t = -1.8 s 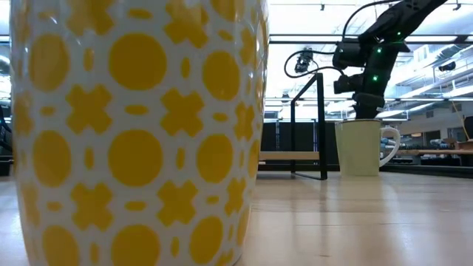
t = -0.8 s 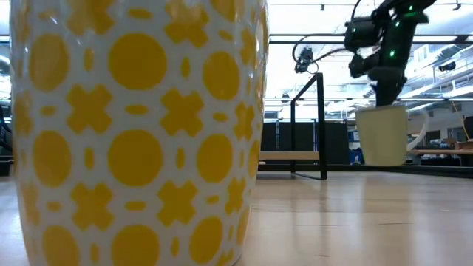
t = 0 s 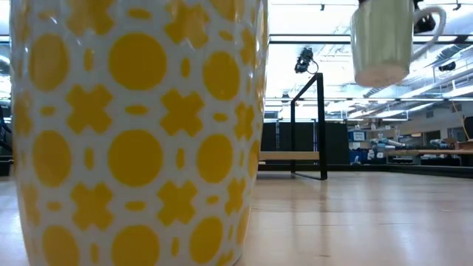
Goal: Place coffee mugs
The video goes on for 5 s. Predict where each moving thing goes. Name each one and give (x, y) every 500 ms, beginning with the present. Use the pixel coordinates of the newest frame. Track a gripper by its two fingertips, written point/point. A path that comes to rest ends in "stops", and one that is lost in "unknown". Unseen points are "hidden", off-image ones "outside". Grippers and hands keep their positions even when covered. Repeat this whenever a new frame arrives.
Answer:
light green mug with white handle: (387, 38) (323, 12) hidden (251, 0) (257, 43) (259, 88) (251, 113) (244, 112) (241, 114) (238, 118) (238, 118)
robot's right gripper: (385, 41)/(387, 43) outside outside outside (263, 35)/(264, 37) (256, 77)/(257, 78) (254, 95)/(256, 95) (254, 95)/(257, 95) (258, 101)/(260, 102) (252, 105)/(256, 106) (251, 105)/(257, 106)

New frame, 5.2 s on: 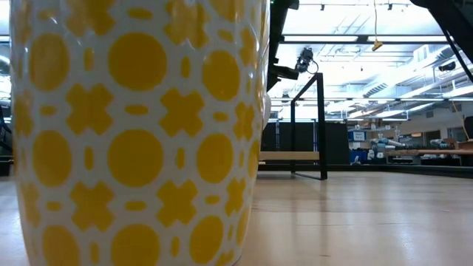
yellow and white patterned mug: (139, 127) (139, 127) (139, 127) (139, 127) (139, 127) (139, 127) (139, 127) (139, 127) (170, 119) (222, 106) (290, 87)
robot's left gripper: (144, 14)/outside (144, 14)/outside (144, 14)/outside outside outside outside outside outside (114, 36)/(147, 10) (163, 72)/(170, 68) (237, 82)/(237, 82)
robot's right gripper: (246, 104)/(254, 105) (246, 103)/(255, 105) (251, 67)/(259, 71) (279, 2)/(282, 10) outside outside outside/(429, 5) (462, 20)/(438, 34) outside/(441, 7) stops

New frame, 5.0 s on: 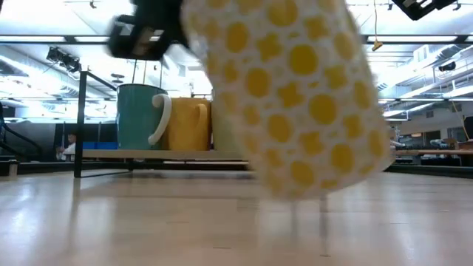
yellow and white patterned mug: (290, 87) (373, 15) (309, 15) (280, 37) (270, 60) (271, 75) (273, 91) (274, 101) (276, 110) (278, 117) (279, 120)
robot's left gripper: (237, 82)/(237, 82) (308, 9)/(308, 9) (285, 8)/(285, 8) (260, 45)/(260, 45) (258, 60)/(258, 60) (258, 69)/(258, 69) (260, 84)/(260, 84) (264, 98)/(264, 98) (264, 105)/(264, 105) stops
robot's right gripper: outside/(440, 7) outside/(441, 1) outside outside outside outside stops

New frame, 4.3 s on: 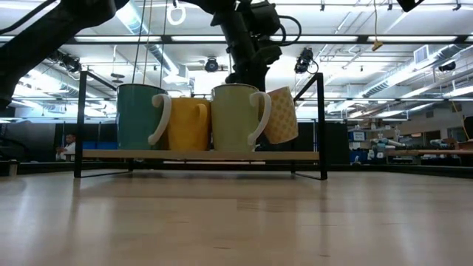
yellow and white patterned mug: (277, 116) (279, 119) (280, 121) (282, 124) stops
robot's left gripper: (263, 105)/(263, 105) (262, 106)/(262, 106) (270, 102)/(270, 102) (267, 115)/(267, 115) (267, 115)/(268, 115) (266, 115)/(269, 115) (269, 114)/(274, 113) (274, 103)/(279, 101) (278, 100)/(282, 100) (283, 99)/(286, 99) (285, 111)/(288, 111)

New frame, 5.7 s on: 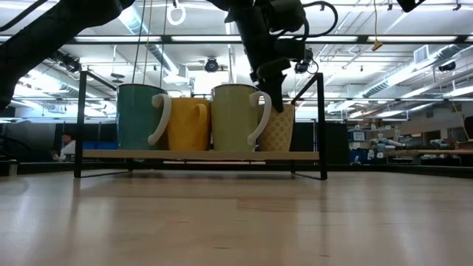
robot's left gripper: (279, 115)/(279, 115) (278, 115)/(279, 115) (278, 114)/(279, 115) (280, 79)/(282, 79) (264, 9)/(265, 3) (223, 1)/outside outside (181, 16)/(180, 11) (186, 43)/(184, 35) stops
robot's right gripper: outside outside outside outside outside outside/(467, 15) outside outside outside outside outside

